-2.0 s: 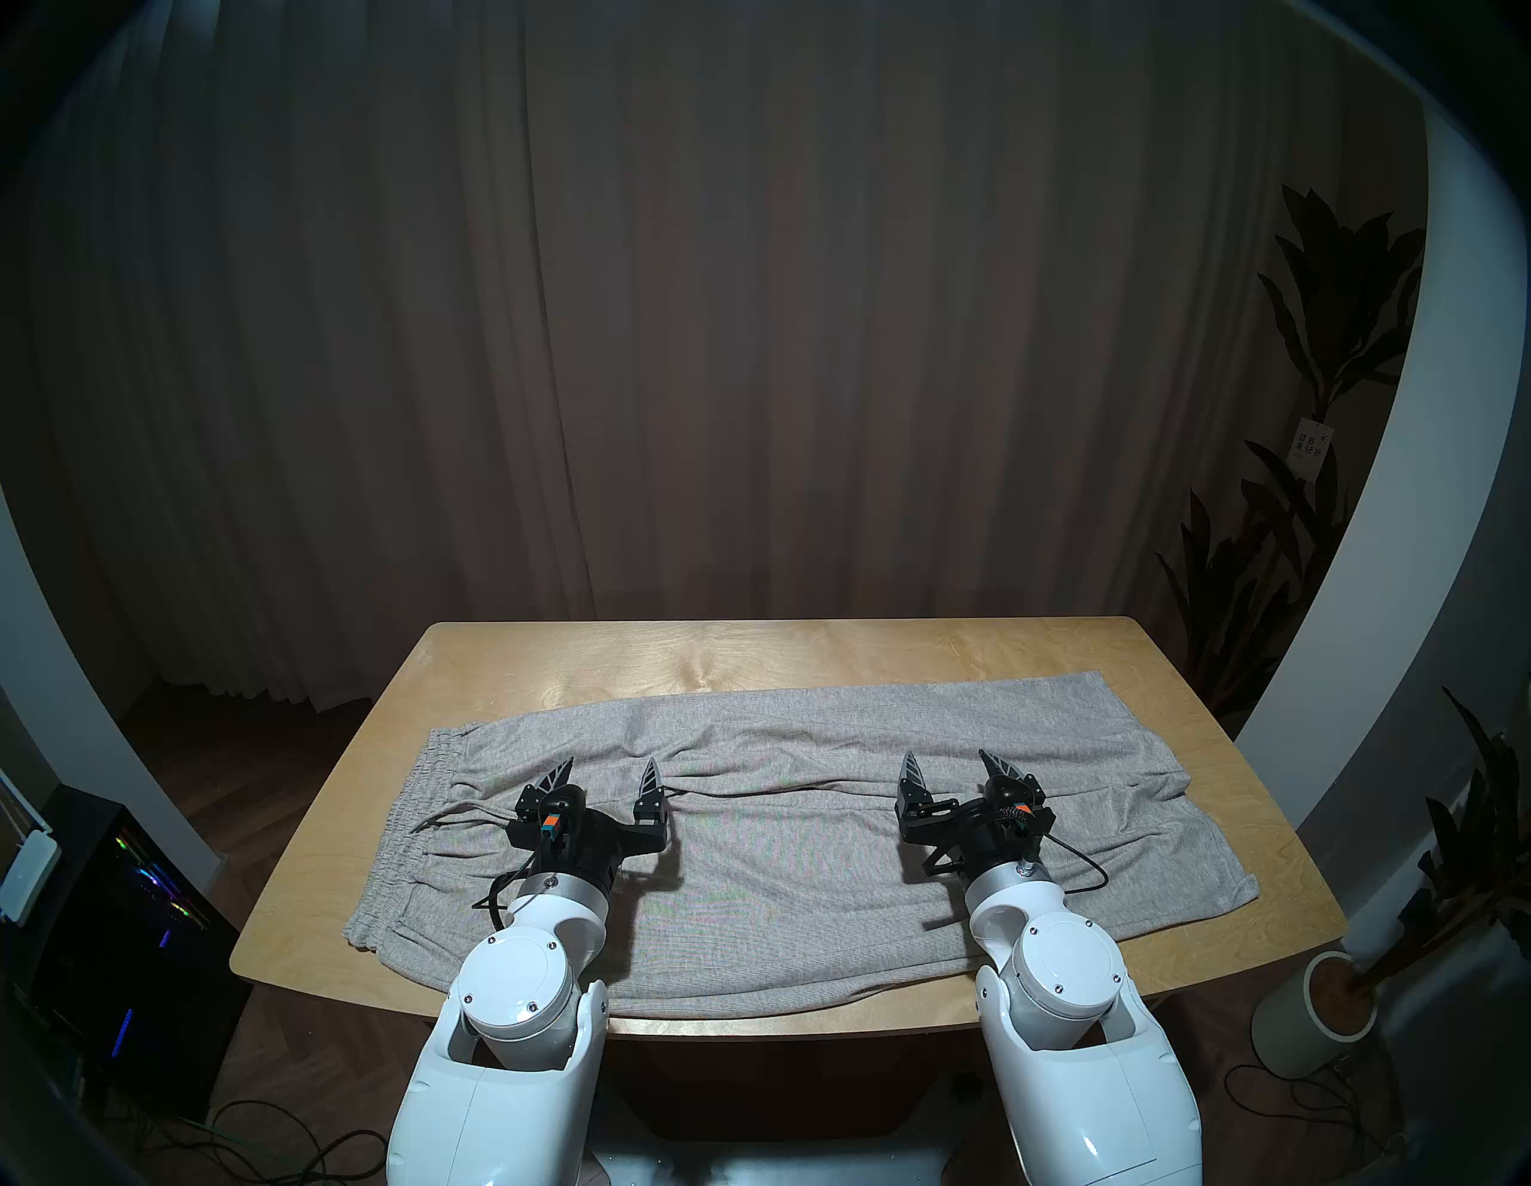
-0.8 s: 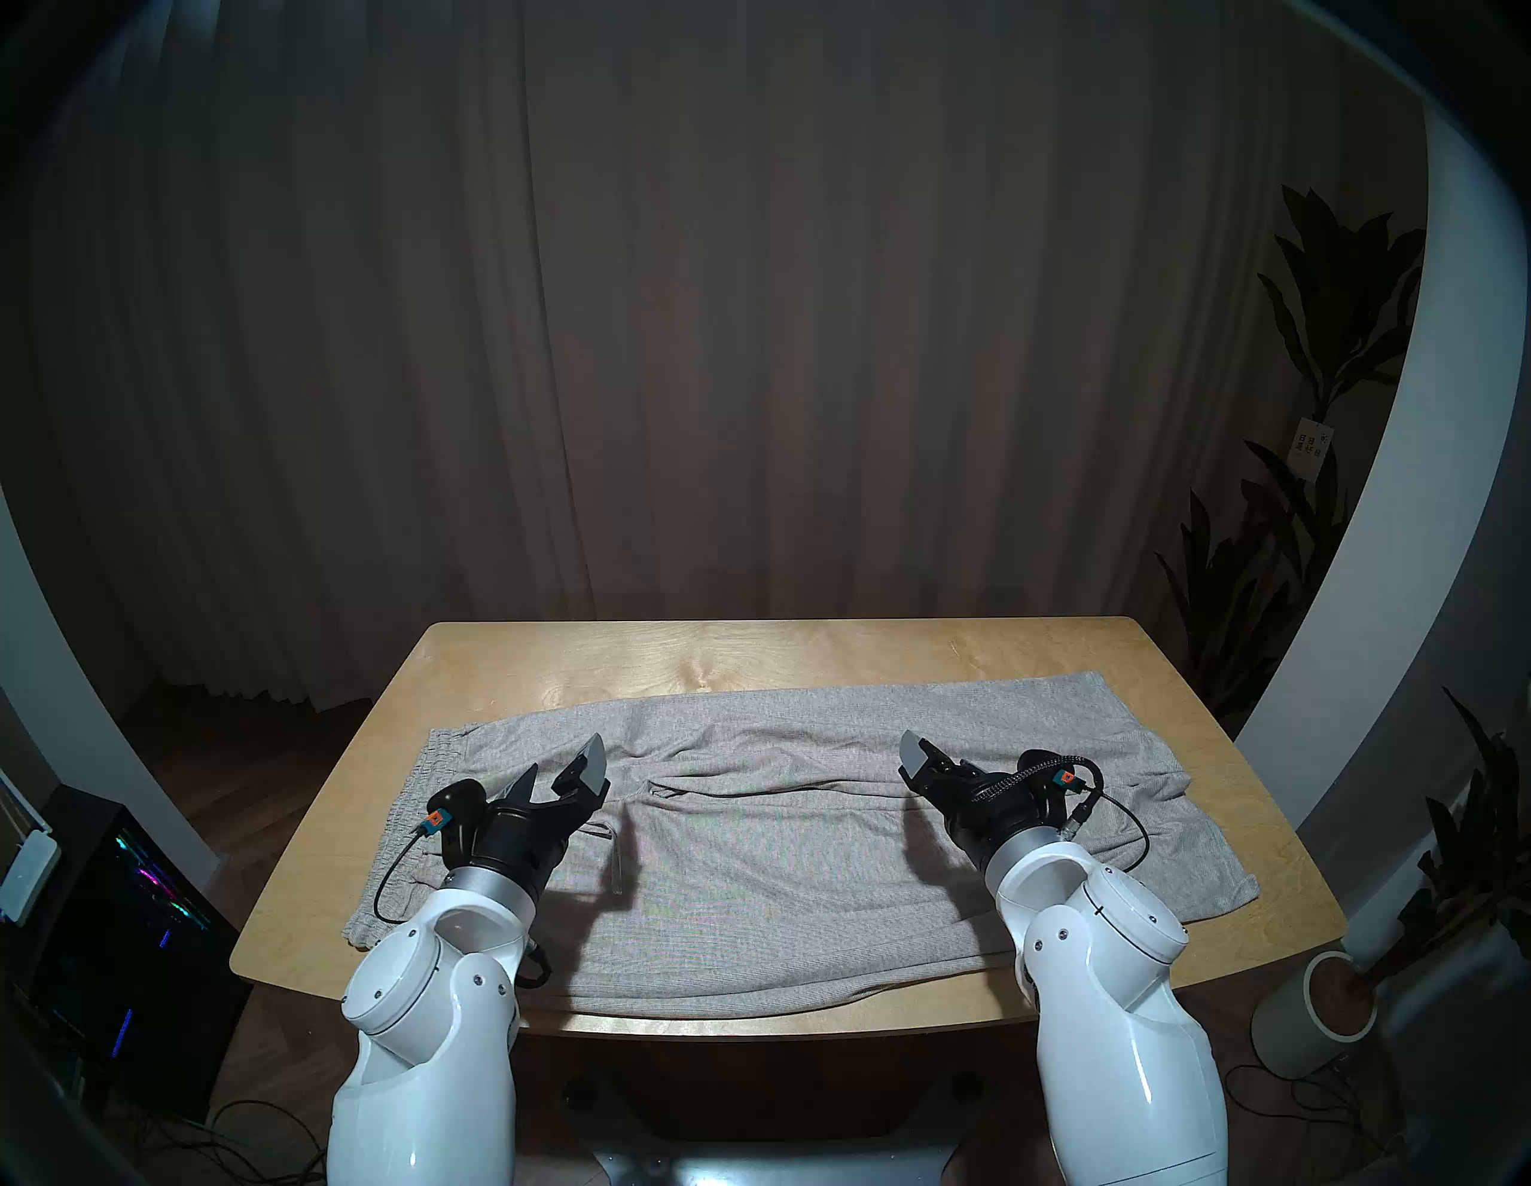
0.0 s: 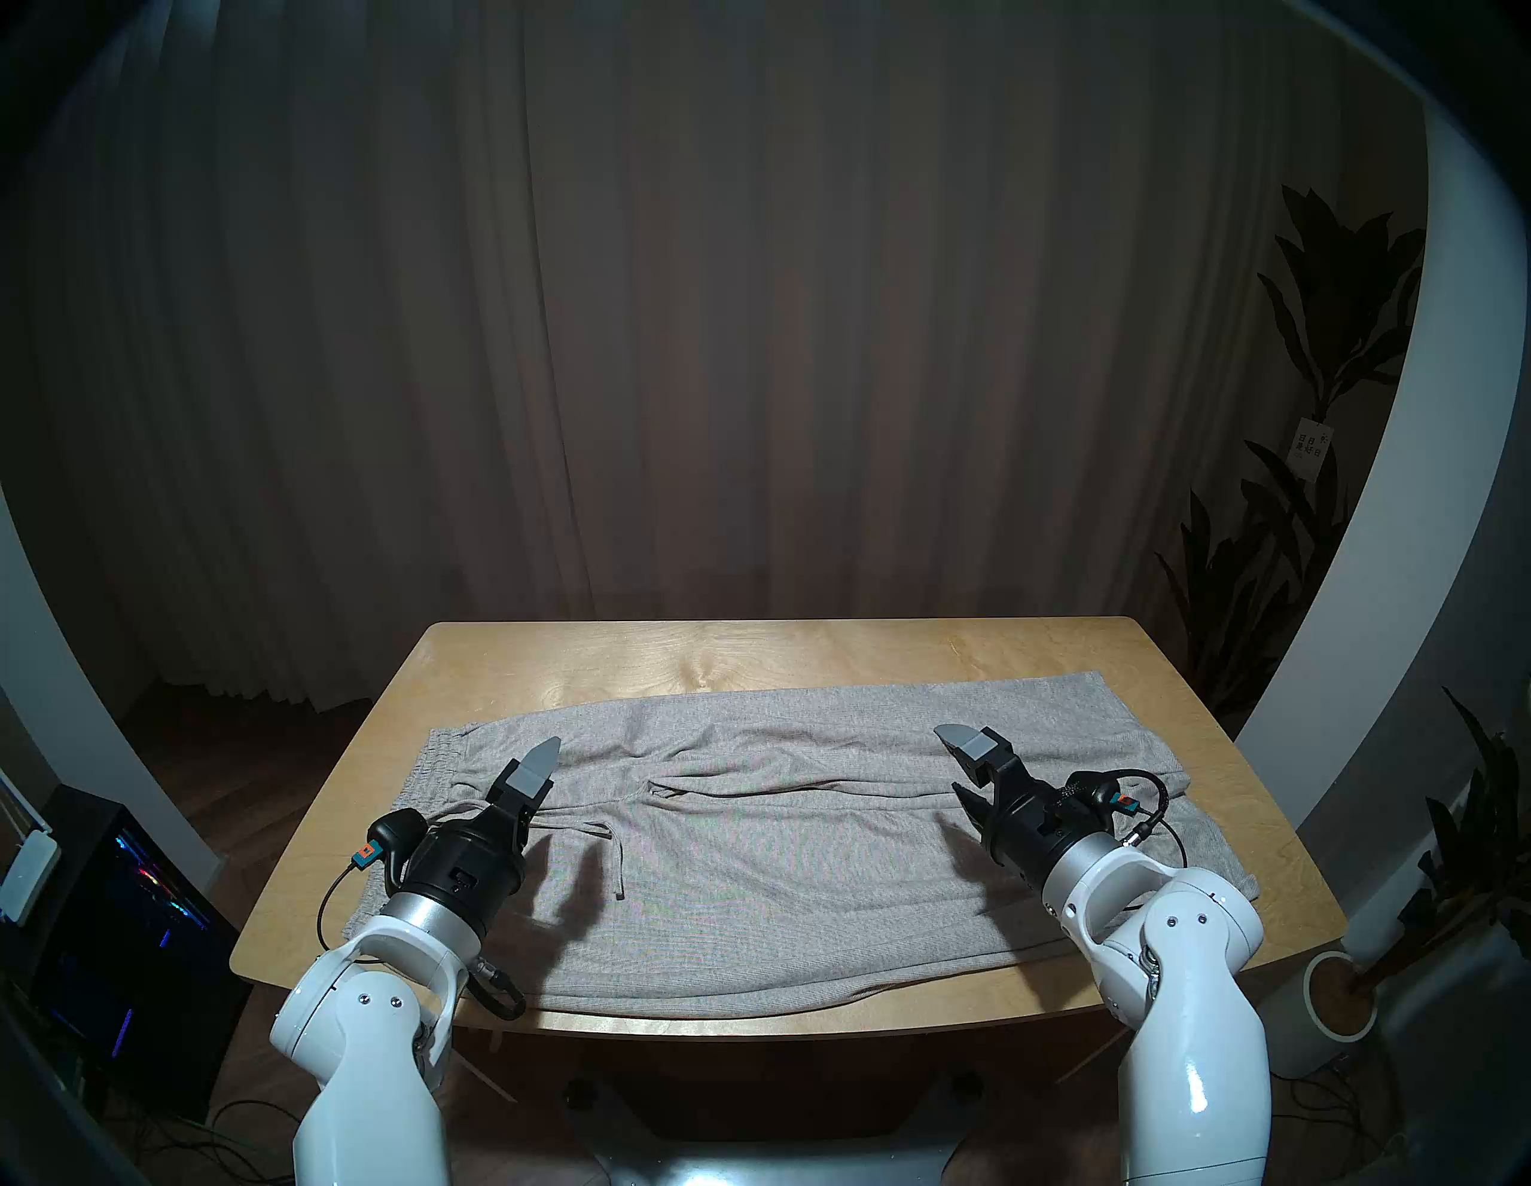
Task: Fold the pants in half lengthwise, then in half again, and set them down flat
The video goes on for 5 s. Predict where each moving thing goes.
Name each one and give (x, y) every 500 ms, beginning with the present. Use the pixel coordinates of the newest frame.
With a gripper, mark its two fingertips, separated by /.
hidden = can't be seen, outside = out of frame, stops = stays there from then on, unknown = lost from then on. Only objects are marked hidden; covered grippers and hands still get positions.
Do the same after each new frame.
robot's left gripper: (532, 790)/(557, 746) (515, 804)/(519, 752) (486, 833)/(493, 776) (476, 851)/(477, 793) (463, 890)/(461, 827) (457, 927)/(456, 854) (473, 954)/(473, 877) (453, 985)/(448, 907) (459, 1011)/(455, 933) (471, 1001)/(471, 925) (489, 989)/(495, 913)
robot's right gripper: (951, 784)/(935, 730) (940, 794)/(949, 730) (961, 824)/(971, 757) (995, 806)/(1022, 737) (1022, 861)/(1056, 788) (1055, 908)/(1087, 834) (1075, 884)/(1111, 808) (1120, 893)/(1149, 812) (1100, 895)/(1125, 814) (1096, 885)/(1122, 804) (1098, 899)/(1123, 819)

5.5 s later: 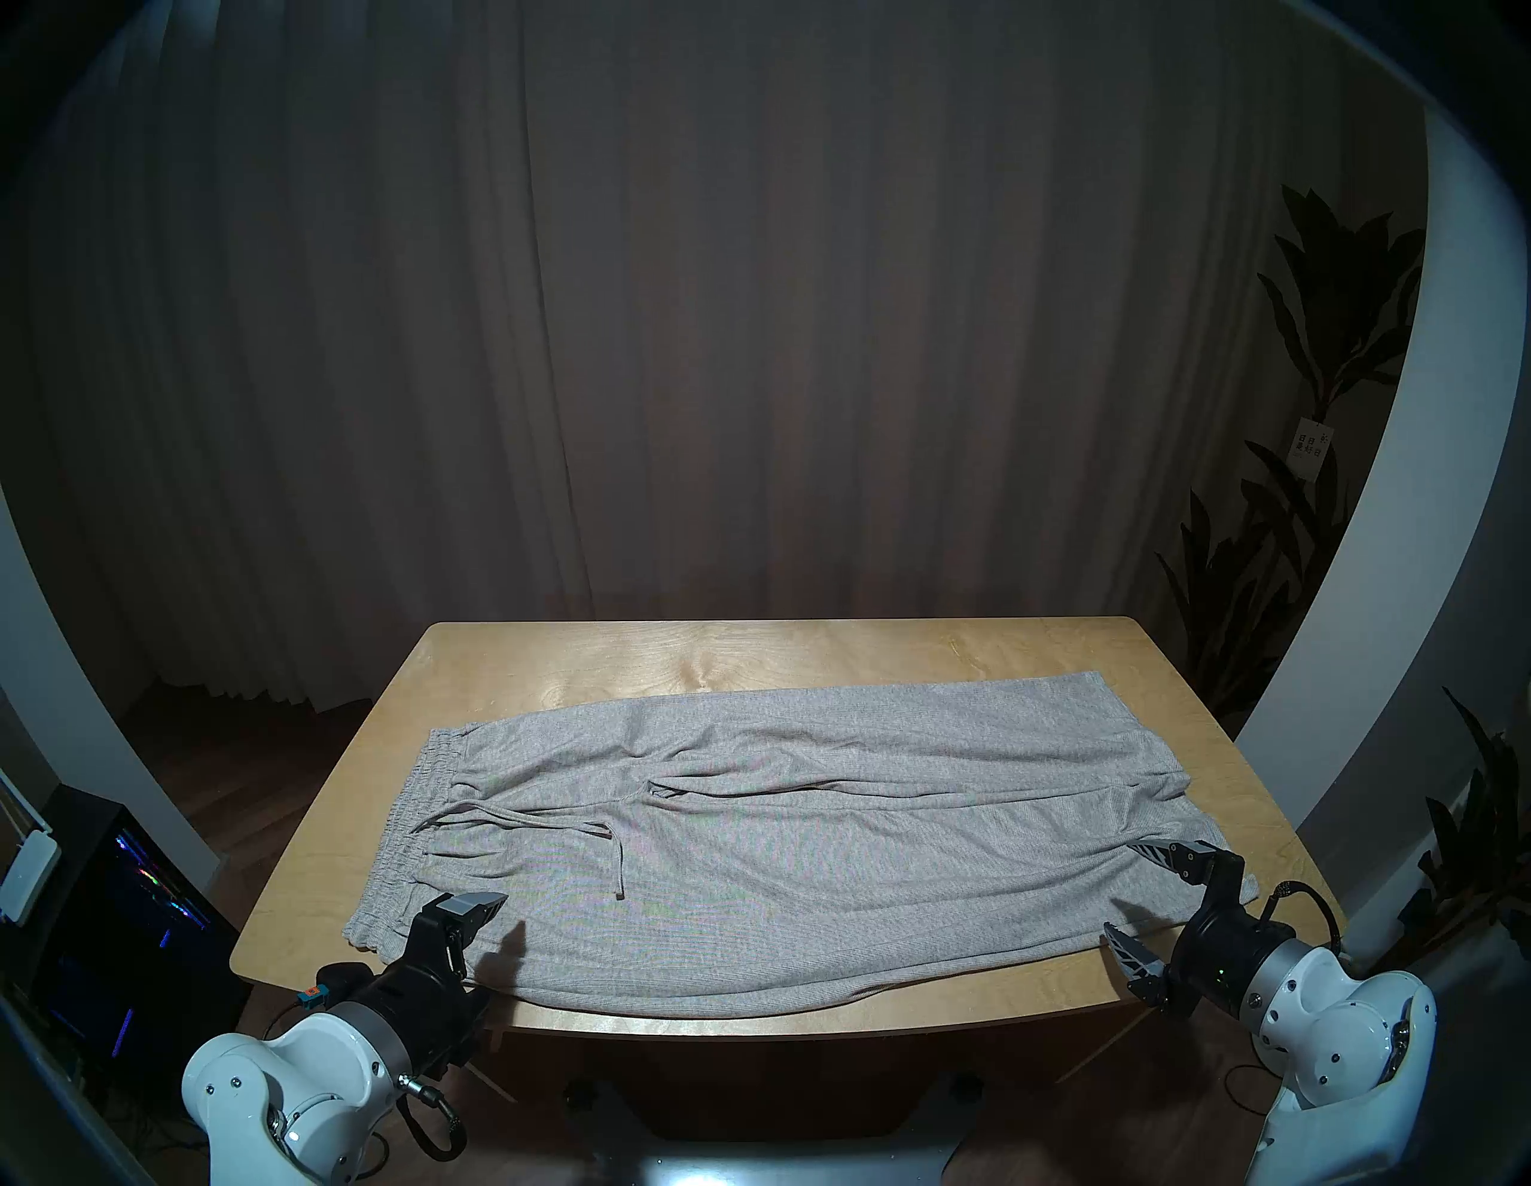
robot's left gripper: (500, 979)/(507, 903) (505, 972)/(514, 896) (511, 960)/(521, 885) (514, 956)/(528, 881) (521, 952)/(537, 878) (525, 944)/(539, 872) (531, 929)/(545, 859) (531, 927)/(544, 857) (529, 928)/(540, 864) (526, 912)/(527, 903) (522, 900)/(523, 898)
robot's right gripper: (1105, 923)/(1127, 846) (1105, 932)/(1124, 858) (1103, 934)/(1124, 863) (1118, 963)/(1140, 890) (1131, 955)/(1156, 885) (1123, 939)/(1146, 874) (1124, 935)/(1144, 876) (1118, 912)/(1139, 847) (1088, 889)/(1106, 820) (1079, 902)/(1096, 835) (1092, 864)/(1093, 862)

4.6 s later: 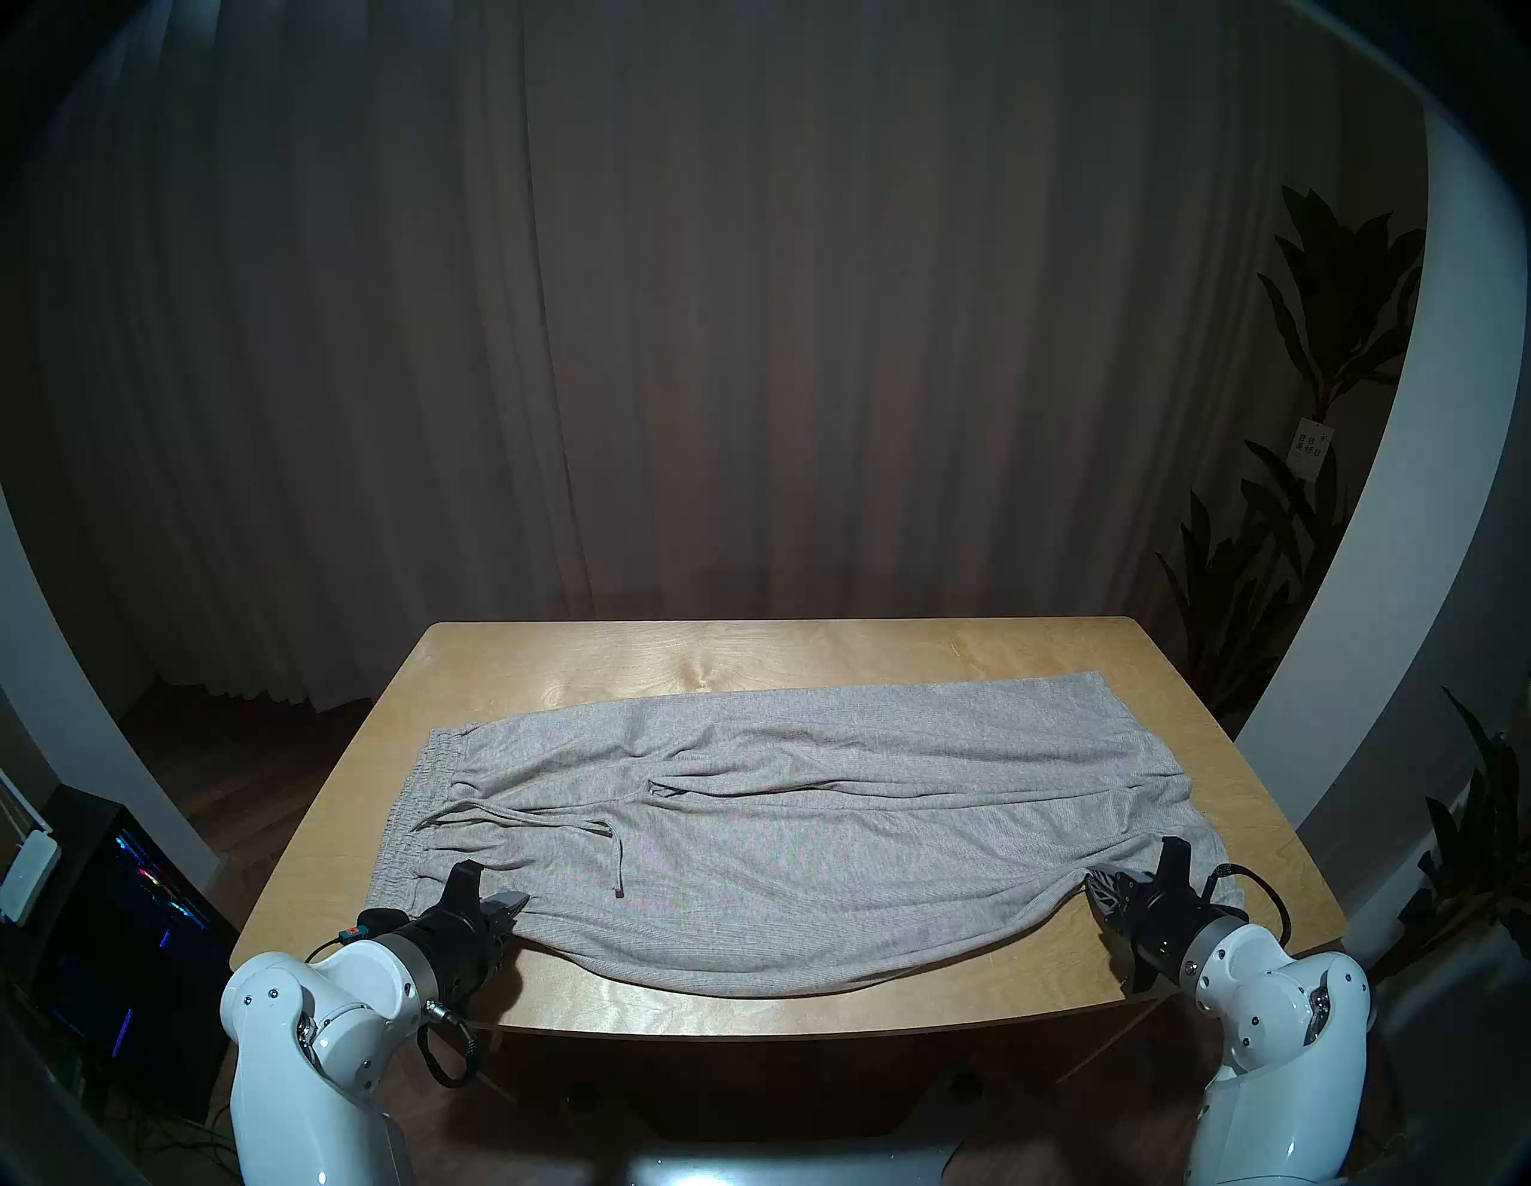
grey pants: (787, 825) (787, 818) (785, 806) (785, 791) (787, 782) (789, 768) (786, 763) (782, 758) (780, 751) (784, 740) (788, 733)
robot's left gripper: (526, 907)/(526, 904) (521, 900)/(521, 898) (509, 893)/(510, 891) (504, 845)/(505, 842) (496, 819)/(497, 817) (483, 775)/(484, 773) (515, 742)/(517, 741) (532, 716)/(533, 715) (547, 704)/(548, 703) (546, 694)/(547, 692) (559, 704)/(560, 702)
robot's right gripper: (1079, 902)/(1094, 838) (1098, 858)/(1098, 856) (1102, 819)/(1103, 817) (1092, 796)/(1093, 794) (1078, 781)/(1078, 778) (1057, 752)/(1058, 750) (1059, 723)/(1060, 721) (1049, 697)/(1049, 695) (1037, 682)/(1038, 680) (1028, 663)/(1028, 661) (1021, 651)/(1021, 649)

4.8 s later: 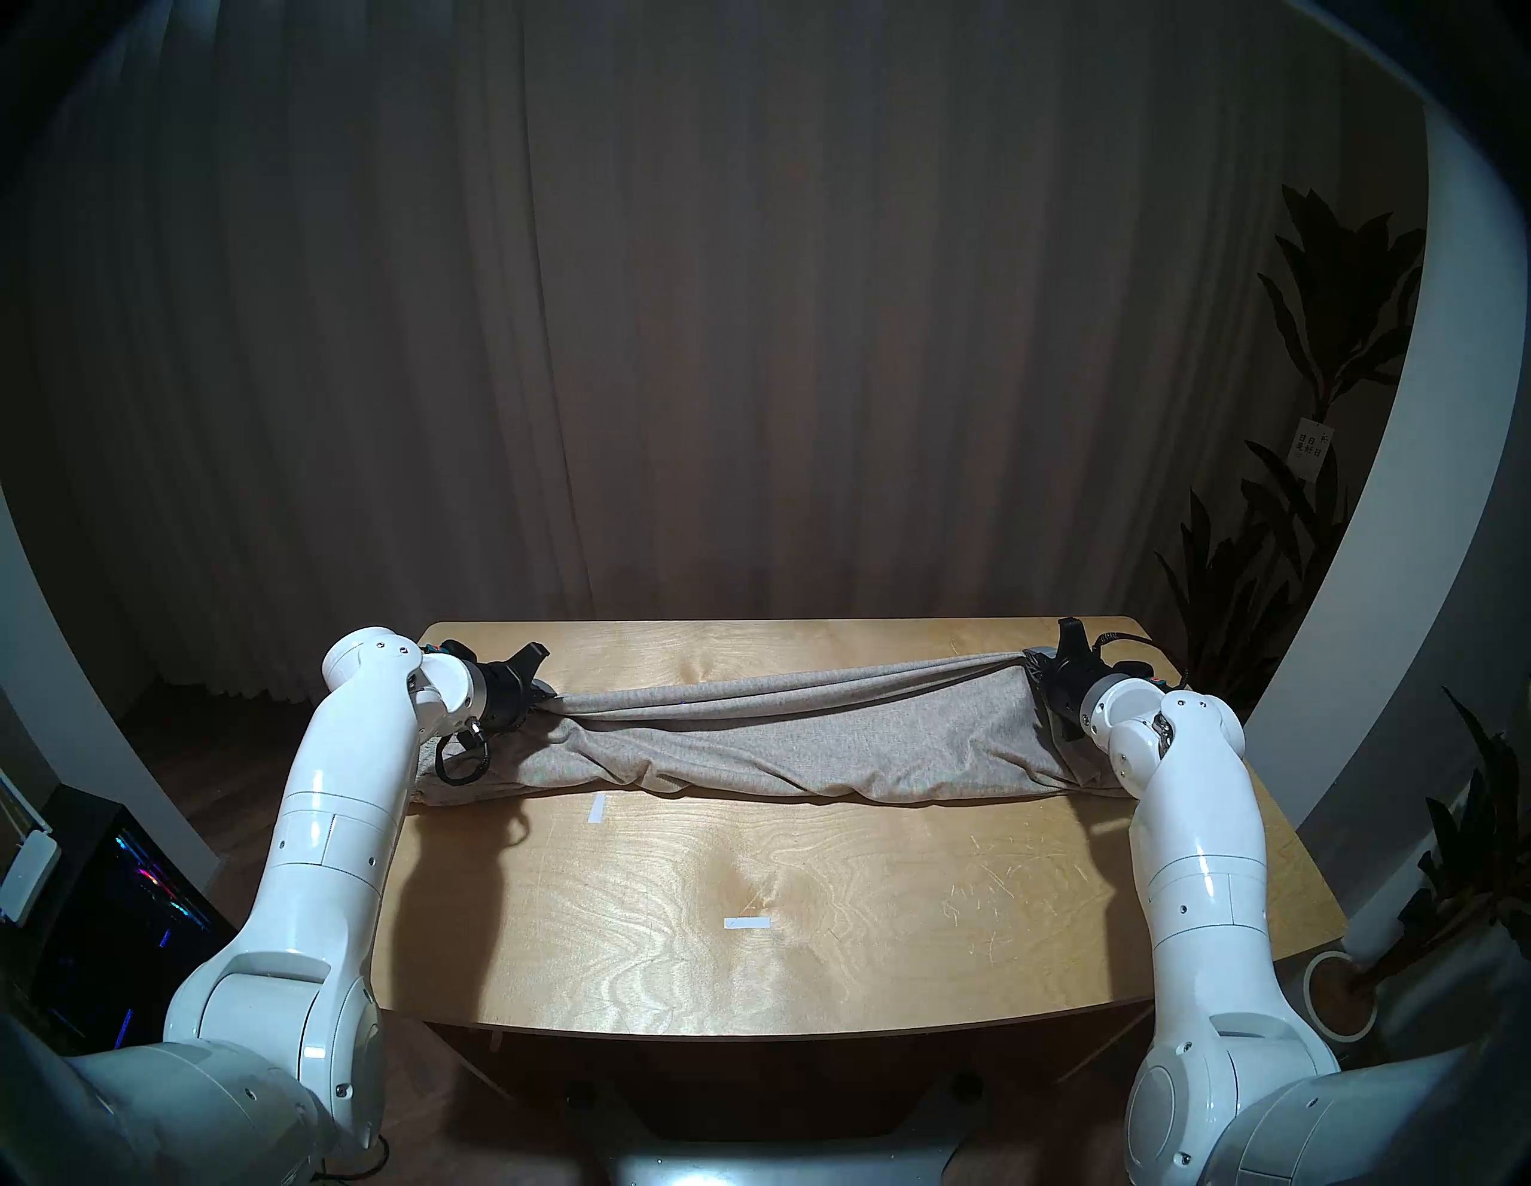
robot's left gripper: (552, 700)/(553, 698) (563, 700)/(564, 699) (560, 701)/(591, 671) (560, 694)/(598, 658) (556, 691)/(594, 656) (551, 688)/(588, 654) (552, 648)/(588, 614) (535, 670)/(573, 637) (505, 618)/(543, 585) (499, 595)/(535, 560) (496, 603)/(530, 568)
robot's right gripper: (1024, 652)/(1024, 650) (1019, 653)/(1019, 652) (1012, 659)/(1011, 657) (1015, 660)/(1004, 642) (1033, 639)/(1000, 600) (1046, 637)/(1011, 601) (1048, 661)/(1017, 622) (1054, 678)/(1025, 638) (1049, 723)/(1024, 681) (1050, 741)/(1030, 696) (1070, 740)/(1055, 693)

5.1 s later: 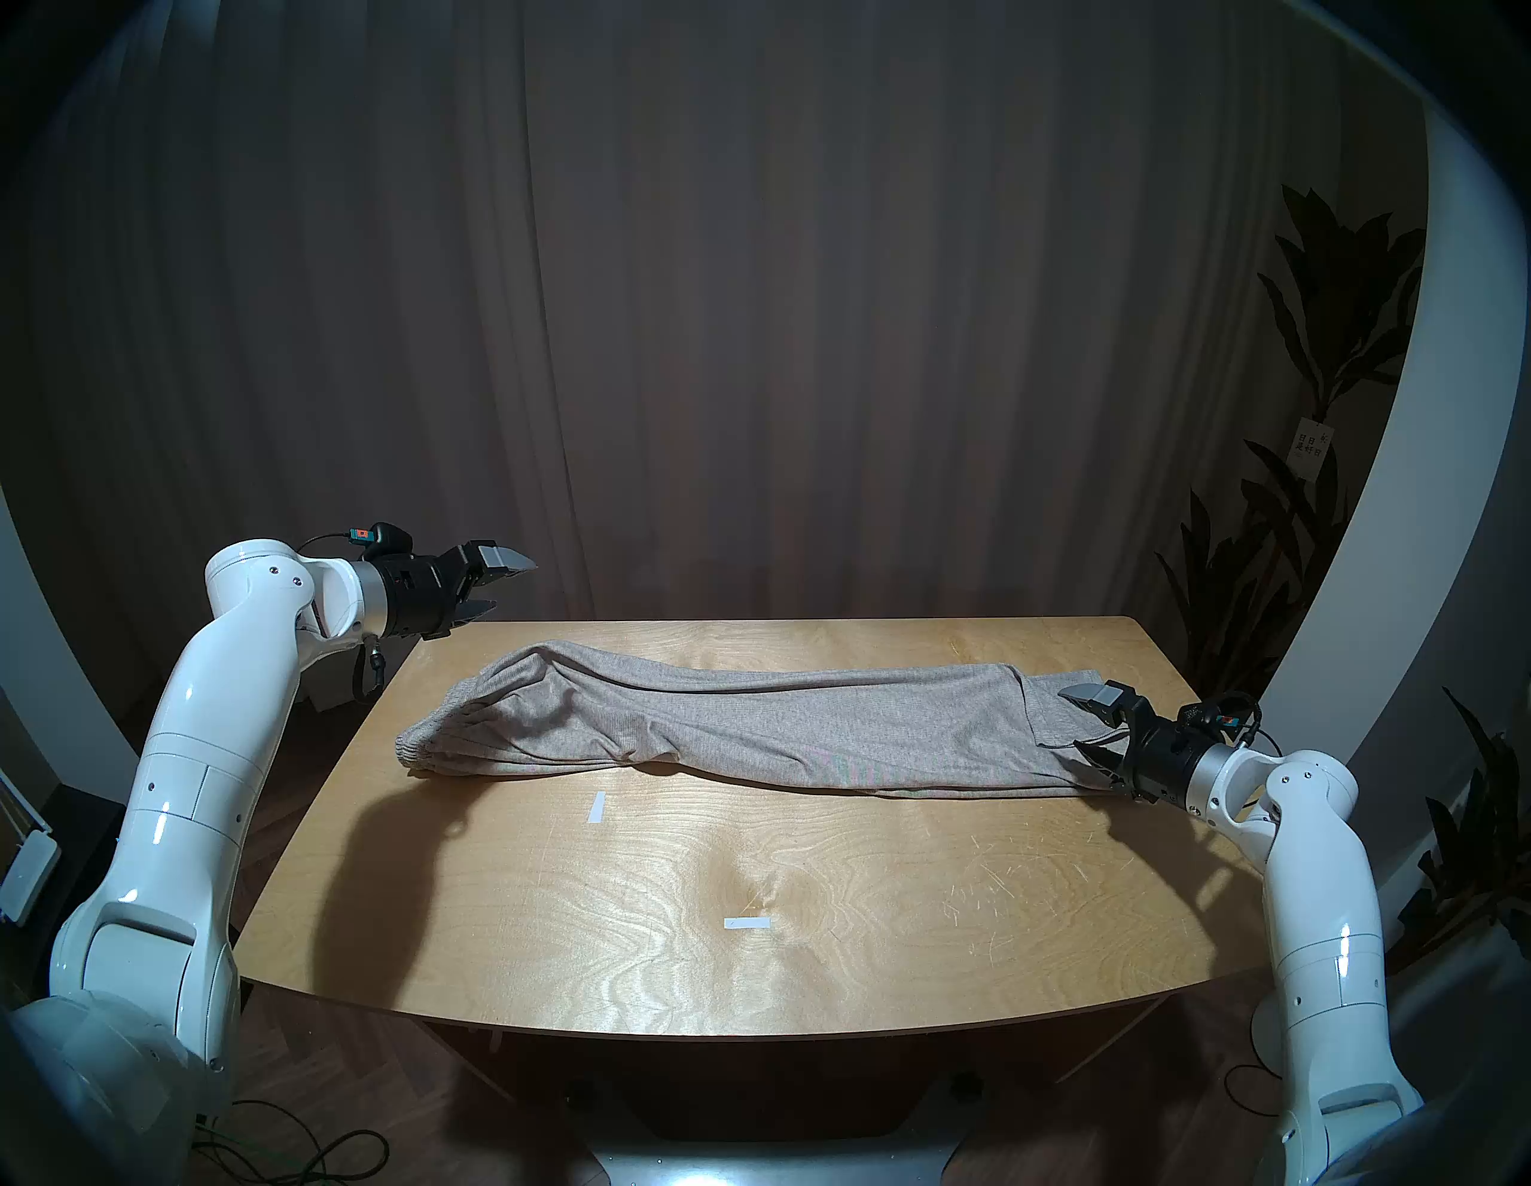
robot's left gripper: (496, 603)/(531, 569) (491, 614)/(526, 580) (472, 625)/(509, 587) (453, 645)/(491, 600) (453, 656)/(491, 606) (455, 658)/(492, 607) (460, 656)/(498, 605) (468, 654)/(506, 603) (480, 658)/(521, 608) stops
robot's right gripper: (1073, 740)/(1059, 693) (1087, 740)/(1078, 689) (1096, 742)/(1083, 687) (1097, 754)/(1087, 693) (1081, 746)/(1073, 687) (1081, 742)/(1074, 683) (1091, 723)/(1089, 665) (1106, 687)/(1107, 628) (1114, 693)/(1123, 637) (1112, 659)/(1121, 604) (1119, 662)/(1128, 606)

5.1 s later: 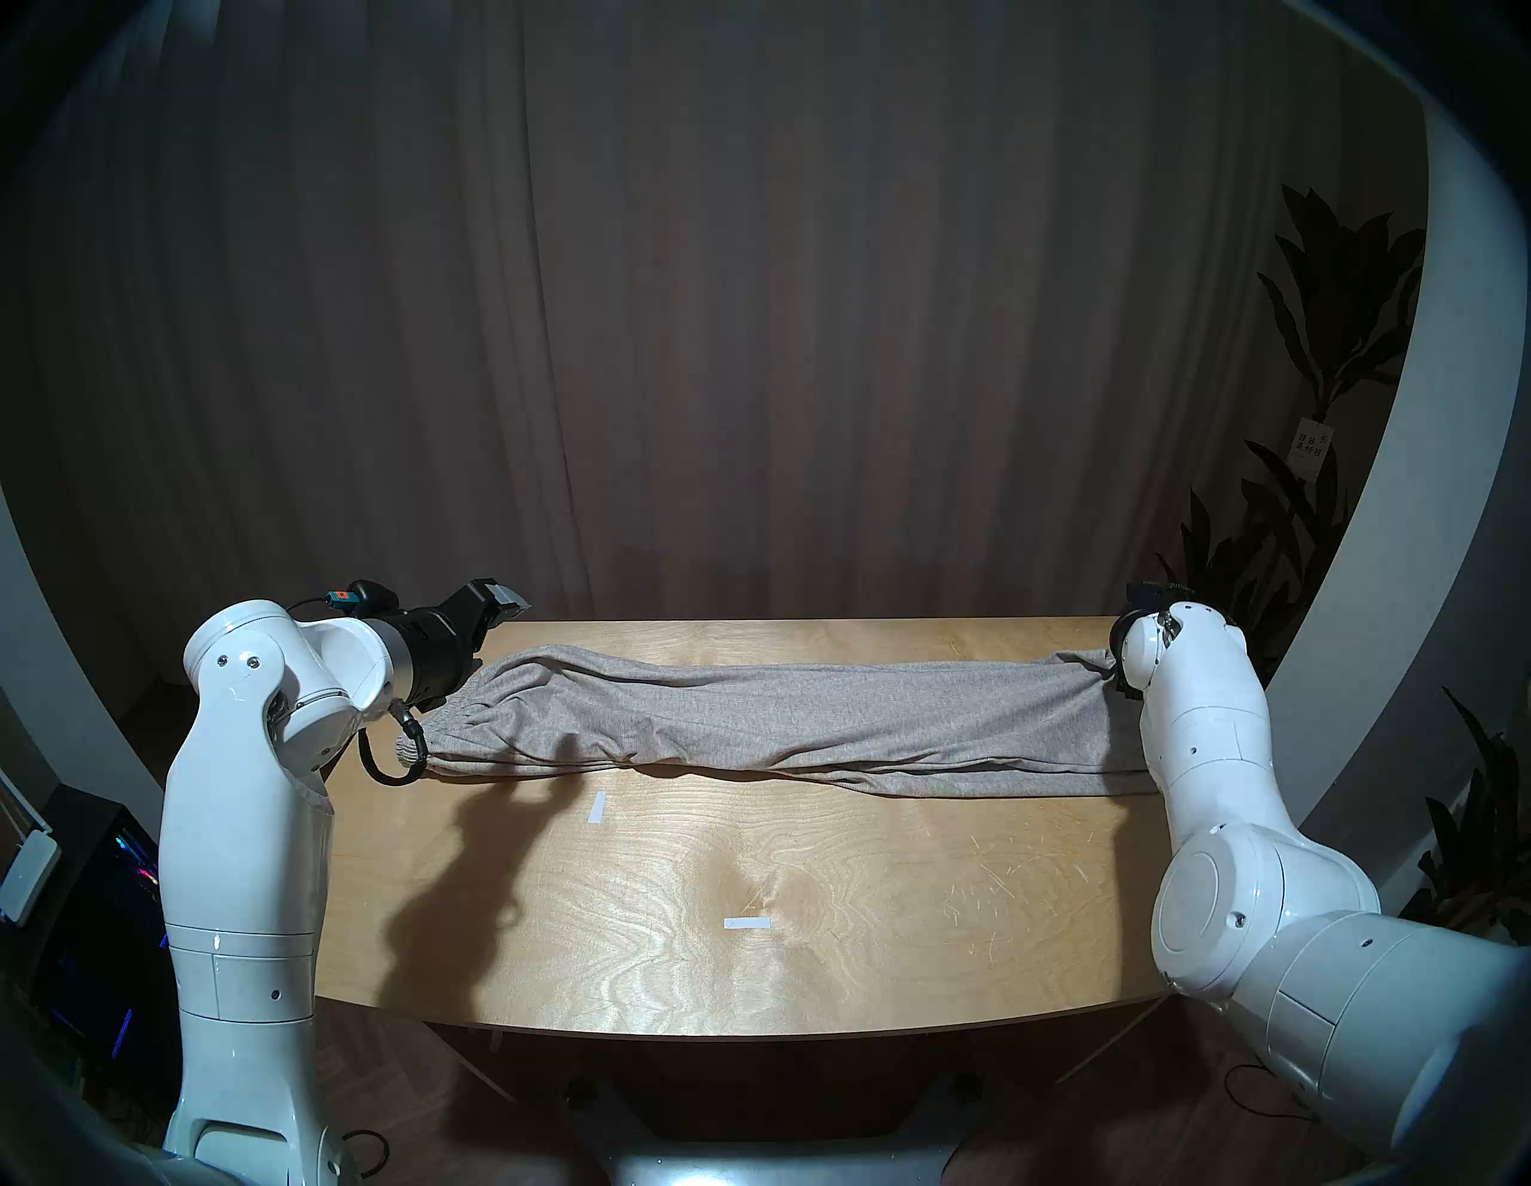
robot's left gripper: (483, 659)/(524, 610) (478, 658)/(518, 606) (475, 652)/(515, 600) (468, 697)/(511, 648) (413, 771)/(443, 713) (431, 781)/(445, 720) (436, 778)/(449, 720) (424, 778)/(432, 723) (429, 761)/(437, 708) (444, 754)/(462, 703) (459, 749)/(475, 707)
robot's right gripper: (1120, 657)/(1130, 602) (1115, 680)/(1112, 625) (1120, 627)/(1119, 569) (1092, 631)/(1087, 572) (1115, 645)/(1115, 584) (1152, 611)/(1161, 548) (1166, 626)/(1185, 561) (1157, 642)/(1181, 576) (1157, 651)/(1180, 584) (1168, 644)/(1192, 577) (1170, 642)/(1194, 575)

